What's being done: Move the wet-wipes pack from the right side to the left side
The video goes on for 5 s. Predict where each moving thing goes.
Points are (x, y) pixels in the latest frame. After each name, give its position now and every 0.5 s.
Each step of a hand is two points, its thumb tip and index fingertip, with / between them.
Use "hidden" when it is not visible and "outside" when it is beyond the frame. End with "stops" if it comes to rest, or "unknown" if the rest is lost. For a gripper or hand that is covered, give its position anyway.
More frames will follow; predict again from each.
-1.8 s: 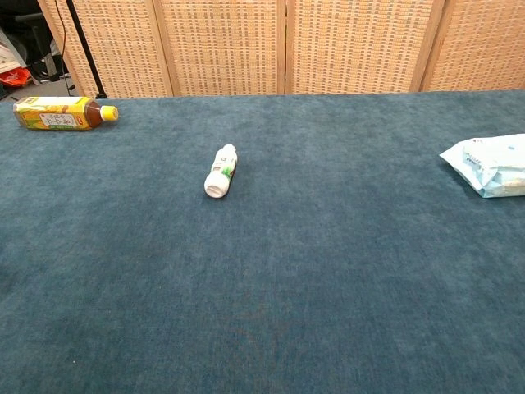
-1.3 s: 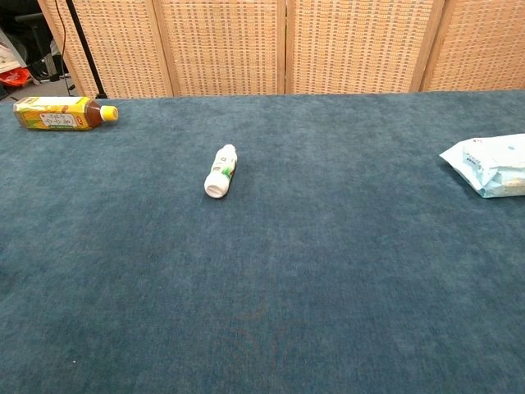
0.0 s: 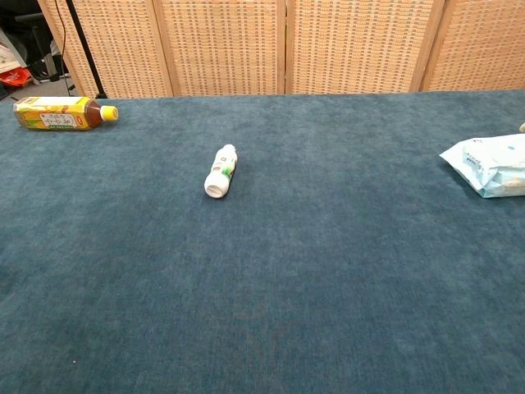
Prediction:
light blue wet-wipes pack: (502, 166) (485, 188) (449, 225) (401, 250) (328, 282) (282, 303) (267, 309) stops
left robot hand: outside outside outside outside outside outside outside outside (114, 295)/(272, 222) (242, 331)/(397, 295) (314, 336)/(424, 319)
right robot hand: (523, 119)/(521, 129) (523, 134)/(495, 150) (518, 158)/(460, 177) (475, 181)/(412, 204) (404, 202)/(342, 228) (362, 195)/(298, 223) (451, 119)/(401, 92) outside outside outside outside

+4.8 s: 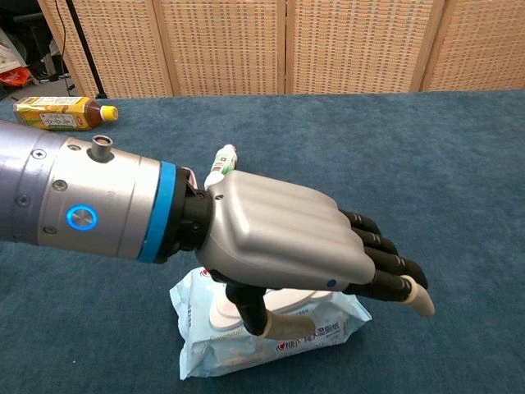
light blue wet-wipes pack: (267, 309) (266, 309) (250, 298) (195, 262) (146, 245) (117, 238) (75, 227) (34, 204) (8, 190) (4, 184) (2, 181)
left robot hand: (312, 328)/(431, 312) (312, 344)/(401, 331) (279, 329)/(317, 337) (222, 284)/(231, 295) (176, 254)/(185, 263) (144, 254)/(152, 264) (104, 239)/(109, 250) (61, 203)/(65, 212) (14, 198)/(20, 205) (4, 144)/(18, 114) outside

